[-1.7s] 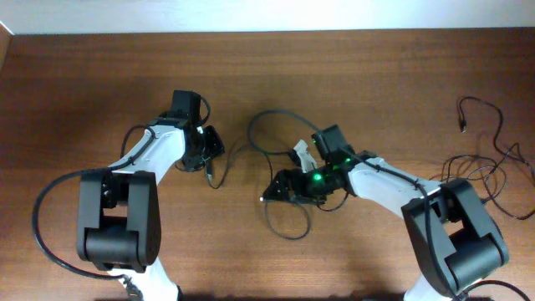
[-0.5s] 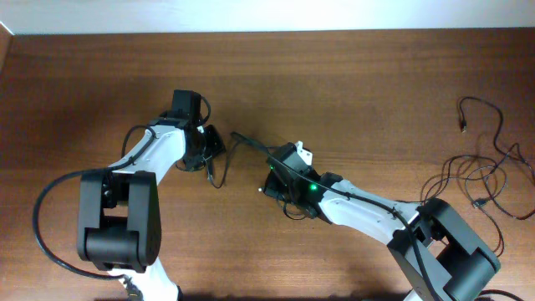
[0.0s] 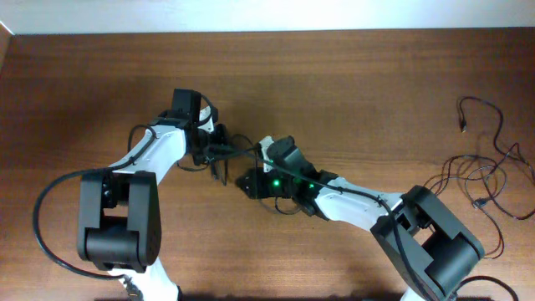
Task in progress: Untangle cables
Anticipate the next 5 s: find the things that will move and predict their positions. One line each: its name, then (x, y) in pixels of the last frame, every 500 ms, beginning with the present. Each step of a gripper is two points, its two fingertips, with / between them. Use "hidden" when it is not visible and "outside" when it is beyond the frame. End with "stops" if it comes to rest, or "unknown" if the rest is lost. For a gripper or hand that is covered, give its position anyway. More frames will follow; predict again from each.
short black cable: (254, 176) (252, 180) (250, 173) (281, 167) (394, 127) (414, 123) (407, 130) (402, 134) stops
robot's left gripper: (231, 152)/(237, 149) (246, 149)/(253, 145) (255, 148)/(260, 143) (242, 148)/(262, 139) (240, 143)/(258, 139) (242, 144)/(261, 141) (239, 145)/(260, 142) (224, 147)/(258, 150) (220, 146)/(255, 150) (220, 146)/(255, 150) (242, 131)/(279, 142)
robot's right gripper: (236, 183)/(247, 181) (224, 177)/(239, 171) (227, 164)/(235, 163) (261, 170)/(261, 170) (360, 78)/(360, 78) (402, 100)/(426, 119) (422, 122)/(459, 138) (356, 150)/(387, 154) (332, 160)/(365, 157) stops

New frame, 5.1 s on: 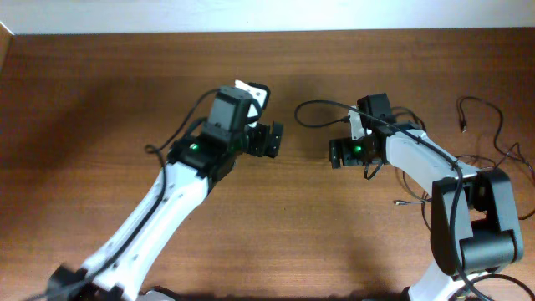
robot's left gripper: (241, 119)/(280, 131) (230, 114)/(273, 127) (223, 171)/(259, 183) (205, 181)/(243, 191) (198, 191)/(236, 200) (187, 189)/(227, 197) (169, 182)/(213, 188) stops
robot's right gripper: (331, 157)/(365, 154) (331, 157)/(365, 154) (331, 157)/(365, 154) (331, 157)/(365, 154) (331, 157)/(365, 154) (331, 157)/(365, 154) (331, 157)/(365, 154) (331, 157)/(365, 154) (331, 157)/(365, 154) (342, 154)/(376, 153) (346, 120)/(387, 113)

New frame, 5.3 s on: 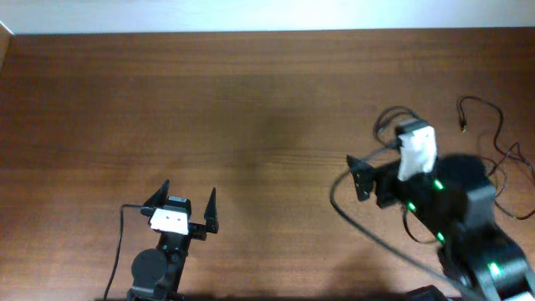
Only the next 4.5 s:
robot's right gripper: (350, 158)/(394, 142) (357, 162)/(403, 146) (370, 158)/(418, 142) (364, 184)/(407, 172) (356, 193)/(399, 179) stops

